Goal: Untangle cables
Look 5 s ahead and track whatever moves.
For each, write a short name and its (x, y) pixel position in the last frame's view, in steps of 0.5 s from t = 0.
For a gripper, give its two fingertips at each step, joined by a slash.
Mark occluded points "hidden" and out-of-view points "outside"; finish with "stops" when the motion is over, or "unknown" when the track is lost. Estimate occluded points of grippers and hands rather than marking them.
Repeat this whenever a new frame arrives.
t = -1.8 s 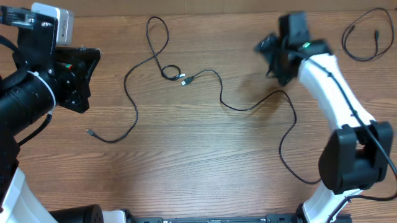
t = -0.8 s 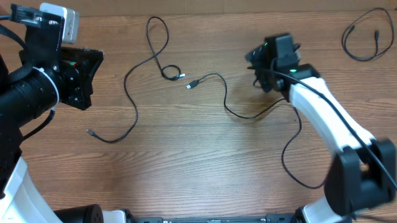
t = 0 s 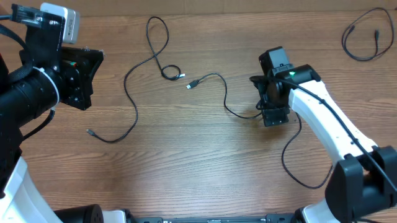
black USB cable: (270, 116) (270, 118) (272, 123) (261, 62) (288, 39) (336, 44) (373, 57) (385, 57) (368, 42) (380, 57) (383, 68)
robot's right gripper: (260, 91)/(268, 120) (264, 107)/(271, 128) (266, 119)/(266, 119) (262, 20)/(262, 20) outside outside outside outside outside outside outside

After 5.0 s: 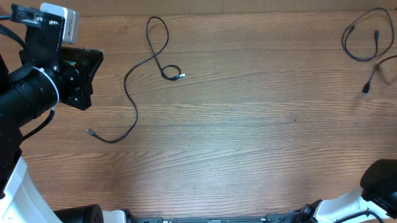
black USB cable: (383, 68) (380, 69) (388, 90) (385, 88) (382, 82) (380, 76) stops
robot's right gripper: outside outside outside outside (387, 45)/outside outside outside (156, 61)/(175, 40) (148, 103)/(163, 85) (143, 88)/(159, 68) (168, 69)/(190, 62)

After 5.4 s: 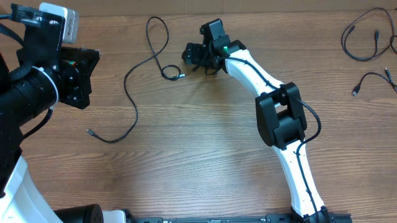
black cable with knotted loop: (143, 76) (143, 76) (143, 76) (143, 76) (143, 76) (143, 77) (144, 78) (159, 78) (171, 81) (180, 84) (185, 85)
robot's left gripper: (97, 56)/(98, 56) (97, 56)/(98, 56) (97, 56)/(98, 56) (97, 56)/(98, 56) (97, 56)/(98, 56) (98, 54)/(98, 54) (107, 48)/(107, 48) (140, 41)/(140, 41) (207, 59)/(207, 60) (205, 57)/(206, 60) (207, 37)/(210, 42)
robot's right gripper: (184, 57)/(203, 60) (161, 72)/(181, 72) (168, 70)/(185, 71) (177, 72)/(180, 72) (180, 73)/(180, 73) (174, 82)/(174, 82) (185, 59)/(185, 59) (215, 30)/(215, 30) (228, 31)/(228, 31) (251, 24)/(251, 24) (255, 24)/(255, 24)

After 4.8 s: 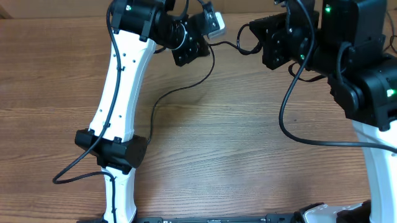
black cable with knotted loop: (185, 85) (186, 84) (187, 85) (188, 85) (189, 85) (189, 85) (189, 85) (189, 85) (181, 84) (166, 82) (163, 81)
robot's left gripper: (207, 49)/(208, 52) (208, 31)/(215, 47) (217, 38)/(223, 52) (229, 49)/(229, 50) (227, 45)/(231, 56) (228, 36)/(233, 49) (232, 41)/(234, 49) (235, 49)/(235, 49) (198, 27)/(198, 27) (191, 29)/(191, 29) outside
robot's right gripper: (253, 25)/(253, 25) (256, 24)/(256, 24) (257, 27)/(257, 27) (258, 27)/(258, 27) (258, 26)/(258, 26) (258, 26)/(258, 26) (260, 25)/(260, 25) (262, 26)/(262, 26) (240, 32)/(274, 18) (220, 8)/outside outside

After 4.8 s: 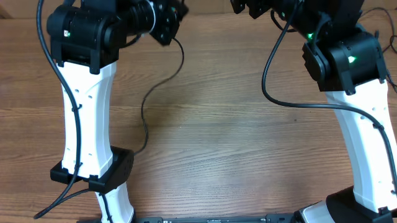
black cable with knotted loop: (163, 81) (163, 81) (160, 80) (149, 79) (137, 78) (134, 77) (132, 76) (134, 75) (134, 73) (143, 75) (164, 85)
robot's left gripper: (186, 11)/(186, 11) outside outside (198, 14)/(198, 14) (171, 11)/(171, 11) outside outside outside outside outside (204, 8)/(204, 8)

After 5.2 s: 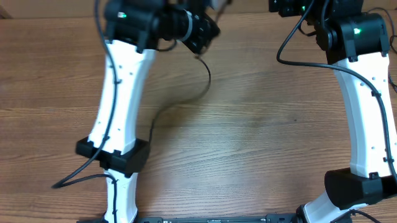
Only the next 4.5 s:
robot's left gripper: (218, 32)/(218, 32) (223, 57)/(223, 57) (199, 61)/(199, 61) (188, 51)/(210, 66) outside/(204, 20) (160, 5)/(196, 29) (160, 8)/(195, 33) (160, 8)/(195, 33) (161, 9)/(195, 33) (161, 12)/(196, 35)
robot's right gripper: outside outside outside outside outside (236, 15)/(261, 5) (232, 58)/(251, 49) (236, 46)/(255, 28) (229, 50)/(246, 32) (217, 52)/(234, 33)

